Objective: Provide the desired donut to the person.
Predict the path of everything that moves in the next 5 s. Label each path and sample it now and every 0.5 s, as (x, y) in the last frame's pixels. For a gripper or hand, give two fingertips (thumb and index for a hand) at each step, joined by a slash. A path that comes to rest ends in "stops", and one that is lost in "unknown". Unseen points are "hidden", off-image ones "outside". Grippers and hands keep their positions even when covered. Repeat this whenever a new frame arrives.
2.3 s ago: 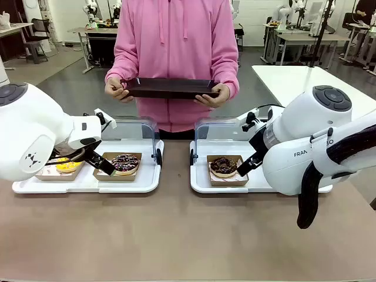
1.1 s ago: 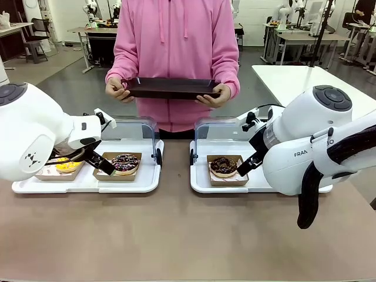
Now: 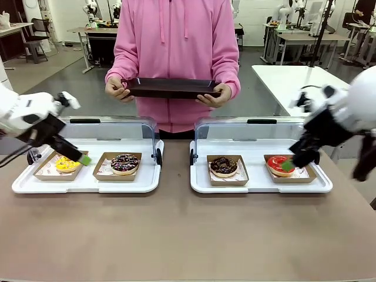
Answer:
hand on the left: (122, 86)/(124, 90) (123, 86)/(125, 90) (123, 87)/(125, 90) (122, 87)/(124, 90) (121, 86)/(123, 90) (120, 86)/(122, 89) (119, 86)/(121, 89) (120, 87)/(124, 92) (127, 86)/(132, 92) (130, 84)/(135, 89) (126, 83)/(131, 89)
hand on the right: (214, 89)/(204, 95) (215, 89)/(206, 95) (215, 89)/(206, 95) (214, 89)/(205, 94) (213, 89)/(204, 94) (212, 88)/(203, 93) (210, 88)/(201, 93) (223, 90)/(223, 96) (261, 100)/(270, 109) (278, 106)/(291, 116) (275, 106)/(291, 116)
robot's left gripper: (86, 162)/(74, 152) (45, 156)/(38, 147) (15, 149)/(8, 140) (3, 141)/outside outside outside stops
robot's right gripper: (296, 152)/(289, 168) (332, 149)/(330, 166) (332, 139)/(331, 156) (334, 133)/(333, 150) (339, 132)/(337, 149) stops

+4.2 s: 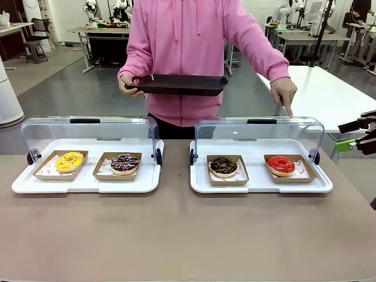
dark brown serving tray: (177, 85) (174, 85) (170, 85) (167, 85) stops
hand on the left: (132, 85)/(137, 90) (128, 84)/(133, 89) (125, 83)/(129, 89) (121, 82)/(126, 88) stops
robot's right gripper: (340, 130)/(337, 147) (340, 130)/(337, 147) (344, 130)/(341, 149) (325, 141)/(334, 166) (305, 158)/(316, 182) (301, 157)/(311, 181) (304, 158)/(313, 178) (303, 161)/(313, 180) (306, 172)/(309, 178) (308, 177)/(308, 179) (314, 174)/(314, 174)

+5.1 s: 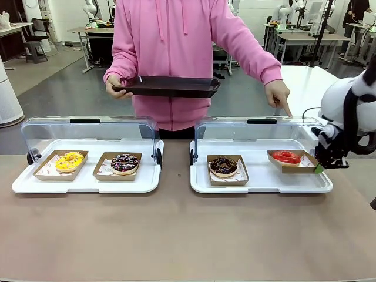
red glazed donut in cardboard box: (293, 162) (300, 140) (305, 123) (305, 123) (305, 123) (305, 123) (305, 123) (305, 123) (296, 119) (253, 99) (215, 86)
dark brown serving tray: (167, 87) (166, 87) (165, 87) (164, 88) (166, 88) (169, 94) (173, 107) (173, 110) stops
hand on the left: (121, 85)/(126, 91) (119, 85)/(124, 90) (118, 84)/(122, 89) (117, 85)/(121, 90) (121, 85)/(120, 92) (122, 89)/(119, 98) (115, 98)/(118, 107) (114, 100)/(118, 110) stops
hand on the right: (273, 106)/(291, 116) (245, 94)/(247, 105) (220, 84)/(211, 96) (213, 84)/(209, 97) (216, 85)/(213, 97) (222, 90)/(220, 100) (232, 102)/(231, 109) (233, 105)/(232, 111) stops
robot's right gripper: (317, 171)/(317, 172) (337, 158)/(337, 158) (334, 136)/(334, 136) (338, 136)/(338, 137) (338, 136)/(338, 137) (338, 136)/(338, 137) (338, 136)/(338, 137) (338, 136)/(338, 137) (338, 136)/(338, 137) (310, 116)/(310, 116) (230, 95)/(230, 95)

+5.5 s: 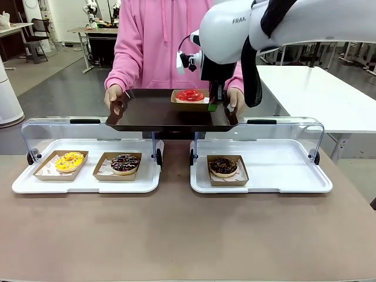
red glazed donut in cardboard box: (192, 100) (195, 106) (195, 107) (195, 105) (193, 98) (190, 92) (187, 90) (186, 90) (187, 90) (188, 90) (193, 89)
dark brown serving tray: (173, 110) (173, 110) (173, 110) (173, 108) (170, 100) (167, 93) (166, 91) (166, 91) (166, 91) (167, 91) (173, 90)
hand on the left: (113, 100)/(117, 110) (113, 100)/(117, 110) (113, 100)/(117, 110) (113, 98)/(118, 108) (116, 91)/(120, 99) (119, 85)/(120, 93) (121, 85)/(119, 92) (121, 85)/(119, 92) (122, 86)/(120, 92) (123, 85)/(120, 92) (129, 84)/(125, 90)
hand on the right: (233, 106)/(232, 112) (233, 106)/(232, 112) (233, 106)/(232, 112) (232, 104)/(231, 110) (229, 94)/(228, 101) (222, 87)/(224, 95) (213, 86)/(219, 93) (207, 88)/(216, 93) (208, 89)/(216, 93) (211, 88)/(217, 93) (221, 88)/(222, 93)
robot's right gripper: (211, 109)/(211, 109) (212, 109)/(213, 117) (214, 105)/(215, 115) (214, 99)/(217, 117) (215, 99)/(218, 117) (214, 98)/(217, 116) (214, 96)/(215, 114) (276, 107)/(272, 120) (321, 121)/(317, 138) (324, 118)/(319, 133) (325, 115)/(320, 131)

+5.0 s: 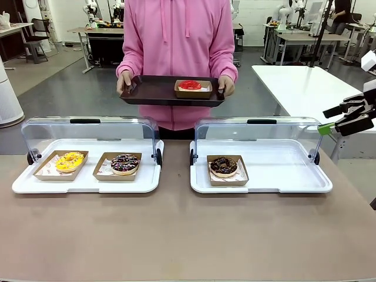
red glazed donut in cardboard box: (193, 89) (201, 90) (207, 90) (205, 90) (203, 89) stops
dark brown serving tray: (173, 90) (182, 91) (189, 92) (187, 92) (184, 91) stops
hand on the left: (129, 84)/(125, 90) (127, 95)/(120, 105) (126, 104)/(116, 117) (125, 105)/(115, 118) stops
hand on the right: (221, 88)/(222, 93) (228, 89)/(230, 94) (234, 90)/(236, 95) (233, 89)/(235, 95) (229, 88)/(232, 92) stops
robot's left gripper: outside outside outside outside outside (11, 143)/(8, 128) (62, 172)/(70, 150) (86, 189)/(95, 167) (94, 184)/(100, 167) (99, 182)/(103, 169) (101, 181)/(102, 177)

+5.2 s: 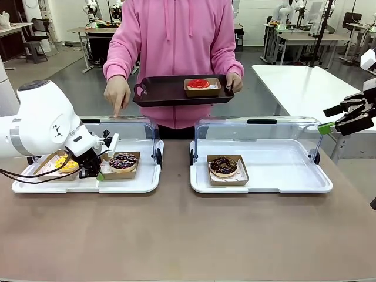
red glazed donut in cardboard box: (202, 88) (202, 88) (201, 88) (200, 89) (199, 91) (199, 96) (199, 103) (199, 107) stops
chocolate donut with white drizzle and sprinkles in cardboard box: (118, 165) (99, 159) (79, 153) (64, 145) (57, 133) (53, 129) (53, 129) (53, 129) (59, 125) (84, 105) (110, 84)
dark brown serving tray: (183, 90) (183, 91) (182, 92) (181, 93) (180, 94) (178, 99) (175, 107) (174, 111) stops
hand on the left: (125, 107)/(116, 118) (127, 103)/(124, 109) (129, 98)/(132, 100) (131, 94)/(136, 96) (134, 92)/(134, 97) (130, 94)/(130, 101) (121, 98)/(123, 108) (115, 101)/(119, 112) stops
hand on the right: (228, 86)/(231, 90) (227, 86)/(231, 91) (227, 87)/(230, 91) (226, 88)/(230, 92) (225, 89)/(229, 93) (227, 93)/(230, 98) (231, 100)/(232, 106) (234, 105)/(233, 111) stops
robot's left gripper: (102, 179)/(102, 179) (97, 177)/(97, 177) (66, 177)/(66, 176) (28, 151)/(28, 151) (27, 150)/(27, 149) (25, 148)/(25, 148) (25, 148)/(26, 148) (25, 148)/(26, 148) (25, 148)/(26, 148) (27, 141)/(27, 140) (78, 88)/(78, 87)

